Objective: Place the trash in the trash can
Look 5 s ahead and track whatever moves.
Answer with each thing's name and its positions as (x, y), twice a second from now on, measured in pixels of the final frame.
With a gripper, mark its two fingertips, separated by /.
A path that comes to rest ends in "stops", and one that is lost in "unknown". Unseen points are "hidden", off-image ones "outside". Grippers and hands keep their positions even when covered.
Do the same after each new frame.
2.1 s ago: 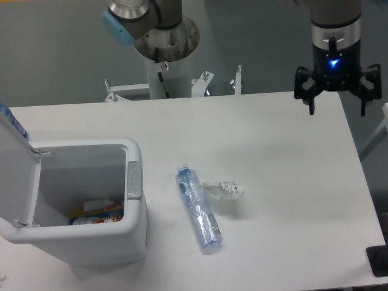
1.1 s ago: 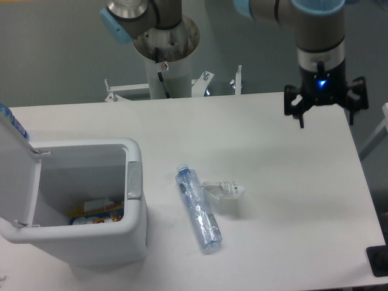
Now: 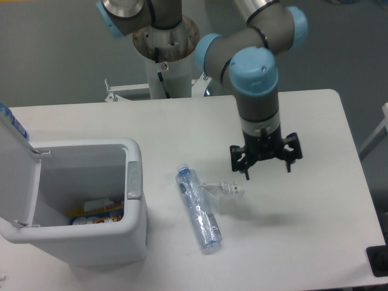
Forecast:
crumpled white wrapper: (224, 196) (224, 196) (224, 196) (224, 196) (219, 198) (217, 202) (227, 194) (220, 183) (197, 177) (173, 171) (131, 173)
gripper: (286, 170)/(249, 177) (271, 182)/(234, 179) (254, 194)/(226, 176) (244, 197)/(221, 175) (235, 197)/(218, 181) (227, 190)/(226, 188) (243, 176)/(242, 175) (249, 166)/(247, 164) (252, 169)/(249, 168) (213, 135)/(209, 135) (115, 148)/(111, 148)

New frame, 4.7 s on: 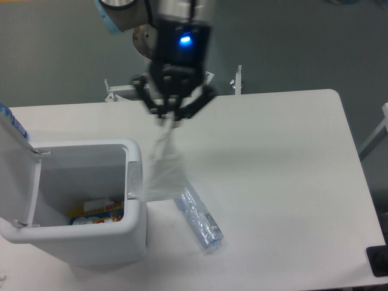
crumpled white wrapper: (163, 169) (106, 177) (92, 191) (113, 207) (115, 210) stops
gripper: (166, 139)/(161, 138) (99, 154)/(95, 153) (109, 164)/(69, 152) (122, 168)/(71, 153) (212, 193)/(162, 189) (249, 209)/(207, 217) (245, 225)/(209, 235) (233, 226)/(201, 239) (227, 233)/(196, 247) stops

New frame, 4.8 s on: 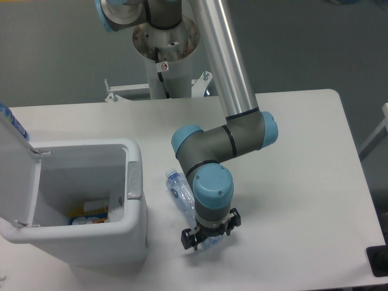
clear plastic bottle: (195, 212) (196, 210) (197, 209) (198, 209) (199, 209) (213, 216) (220, 214) (220, 207) (194, 199) (101, 192) (83, 197)
gripper: (227, 232)/(197, 246) (225, 234)/(199, 246) (222, 236)/(202, 245) (221, 235)/(203, 244) (222, 235)/(203, 243) (240, 247)/(219, 256) (275, 265)/(249, 273) (299, 256)/(264, 261) (223, 221)/(180, 220) (103, 221)/(62, 215) (85, 233)/(38, 224)

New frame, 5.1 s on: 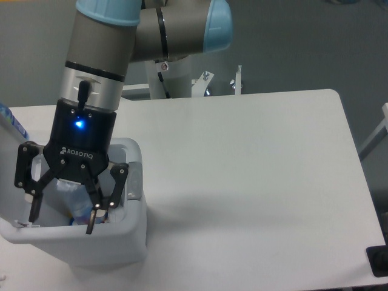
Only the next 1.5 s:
clear plastic bottle: (79, 198) (91, 201) (103, 203) (105, 204)
gripper: (93, 230)/(30, 217) (163, 221)/(100, 217) (320, 187)/(264, 200) (359, 154)/(307, 157)

